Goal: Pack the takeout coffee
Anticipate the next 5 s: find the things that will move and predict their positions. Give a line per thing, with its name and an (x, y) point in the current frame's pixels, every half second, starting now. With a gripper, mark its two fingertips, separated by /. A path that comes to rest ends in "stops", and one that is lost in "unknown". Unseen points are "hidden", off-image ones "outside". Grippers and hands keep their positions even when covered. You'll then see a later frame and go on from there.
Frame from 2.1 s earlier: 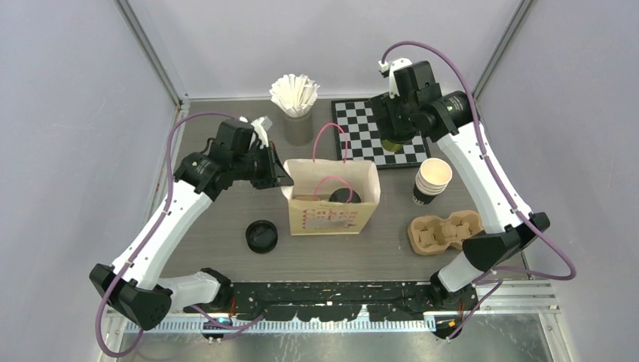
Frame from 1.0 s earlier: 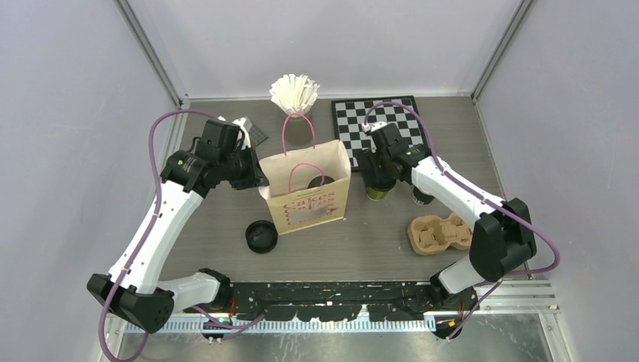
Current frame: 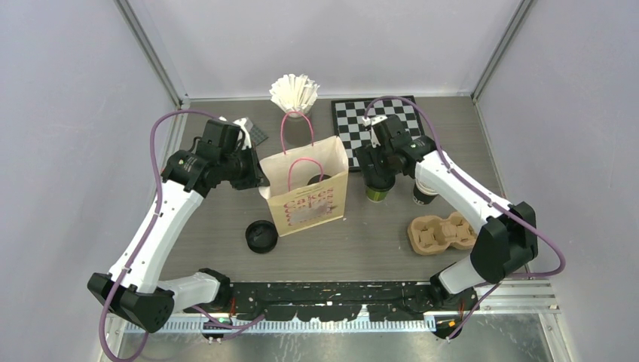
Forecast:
paper bag with pink handles: (305, 185) (305, 185) (305, 185) (305, 185) (306, 185) (306, 185) (306, 185) (306, 185) (309, 185) (324, 191) (345, 202)
green coffee cup with black lid: (377, 187) (377, 188) (376, 188) (376, 188) (376, 187) (375, 187) (375, 187) (375, 186) (378, 184) (391, 170) (405, 147)
dark coffee cup with black lid: (319, 185) (319, 184) (318, 184) (319, 184) (319, 184) (319, 184) (319, 184) (319, 184) (321, 184) (336, 192) (361, 208)
robot's left gripper: (267, 182)/(268, 182) (268, 183)/(268, 182) (269, 183)/(270, 183) (270, 183)/(271, 183) (271, 183)/(272, 183) (271, 183)/(272, 183) (271, 183)/(272, 183) (272, 183)/(272, 183) (272, 184)/(273, 183) (287, 184)/(288, 184) (309, 181)/(311, 181)
robot's right gripper: (367, 178)/(393, 168) (367, 179)/(393, 167) (366, 178)/(391, 167) (367, 178)/(391, 167) (366, 179)/(391, 167) (367, 178)/(392, 166) (366, 179)/(391, 167) (367, 178)/(390, 168) (368, 178)/(390, 168) (381, 158)/(407, 148) (406, 141)/(436, 128)

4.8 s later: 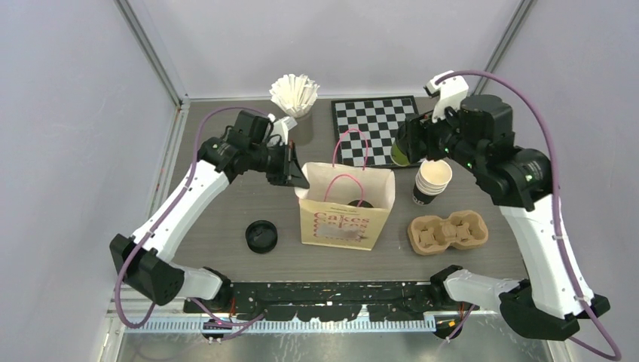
paper bag with pink handles: (345, 204) (345, 200) (345, 200) (345, 200) (341, 207) (338, 211) stops
green coffee cup with black lid: (404, 149) (401, 146) (385, 150) (357, 165) (339, 184) (338, 188) (341, 188) (342, 189) (344, 190) (345, 191) (339, 195)
dark coffee cup with black lid: (359, 209) (362, 208) (362, 208) (362, 208) (359, 215) (356, 220) (356, 220) (356, 220) (356, 220) (356, 220) (352, 223)
robot's left gripper: (308, 184)/(308, 184) (299, 168)/(311, 167) (296, 165)/(308, 164) (300, 165)/(307, 164) (309, 164)/(309, 164) (304, 168)/(304, 168) (297, 170)/(301, 170) (314, 192)/(321, 190) (324, 197)/(326, 197) (325, 205)/(325, 206) (307, 177)/(314, 179)
robot's right gripper: (403, 141)/(433, 128) (402, 145)/(430, 130) (384, 146)/(408, 131) (359, 161)/(379, 145) (335, 192)/(350, 168) (335, 193)/(350, 168) (341, 193)/(358, 168) (341, 194)/(358, 169) (342, 197)/(359, 173) (342, 196)/(359, 173) (339, 203)/(353, 177)

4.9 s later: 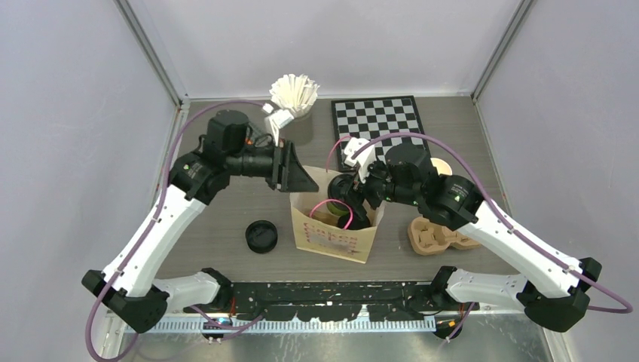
paper bag with pink handles: (335, 213) (333, 214) (332, 216) (332, 215) (332, 214) (332, 214) (332, 214) (336, 210) (341, 205) (344, 201) (344, 208)
green coffee cup with black lid: (339, 195) (337, 196) (334, 198) (329, 200) (321, 201) (321, 204) (322, 207) hidden hidden hidden hidden
robot's left gripper: (313, 184)/(318, 187) (292, 186)/(301, 186) (288, 189)/(295, 189) (295, 188)/(296, 188) (302, 184)/(303, 184) (286, 176)/(295, 176) (287, 182)/(297, 181) (305, 176)/(305, 176) (316, 163)/(316, 163) (300, 176)/(309, 177) (292, 197)/(303, 198)
robot's right gripper: (339, 202)/(353, 177) (338, 206)/(350, 179) (336, 208)/(347, 180) (327, 213)/(337, 184) (320, 210)/(329, 181) (321, 213)/(329, 185) (323, 215)/(331, 187) (330, 205)/(339, 177) (336, 193)/(345, 165) (331, 211)/(338, 183) (333, 222)/(339, 193)

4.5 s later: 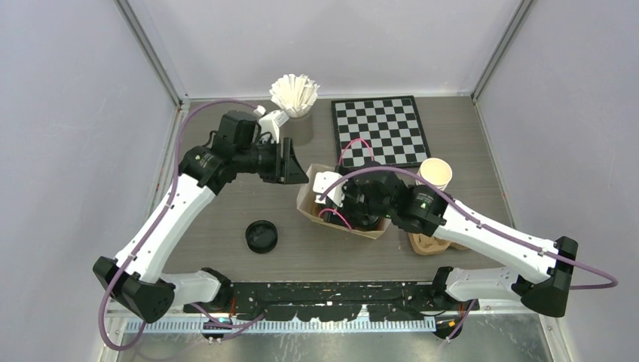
paper bag with pink handles: (344, 201) (344, 208) (343, 215) (344, 221) (346, 221) (347, 222) (345, 219) (342, 214) (341, 216) (341, 219) (338, 221)
robot's left gripper: (298, 178)/(308, 179) (291, 198)/(302, 200) (290, 207)/(301, 209) (291, 207)/(303, 210) (297, 202)/(307, 206) (302, 211)/(303, 211) (302, 208)/(302, 209) (302, 209)/(302, 210) (291, 213)/(299, 219) (290, 216)/(298, 222) (294, 219)/(297, 221)
robot's right gripper: (332, 212)/(338, 183) (332, 223)/(338, 194) (330, 227)/(336, 198) (332, 230)/(338, 201) (335, 230)/(341, 202) (335, 229)/(341, 201) (327, 222)/(331, 195) (325, 215)/(329, 188) (324, 223)/(327, 196) (324, 229)/(326, 202) (324, 229)/(326, 202)

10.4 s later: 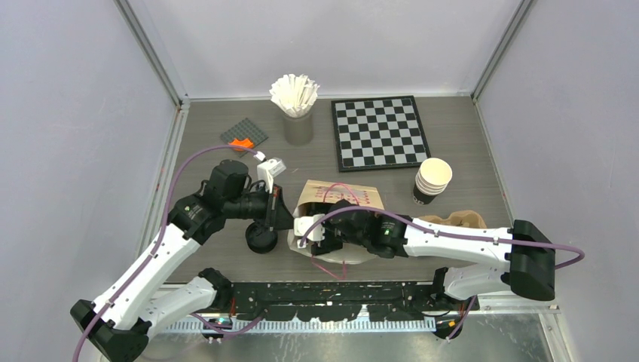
robot's right gripper: (321, 232)/(322, 204) (321, 236)/(321, 205) (324, 237)/(324, 206) (326, 240)/(325, 207) (327, 239)/(327, 206) (322, 231)/(324, 202) (321, 230)/(323, 200) (323, 226)/(325, 204) (312, 218)/(312, 209) (305, 216)/(306, 208) (311, 220)/(311, 212)

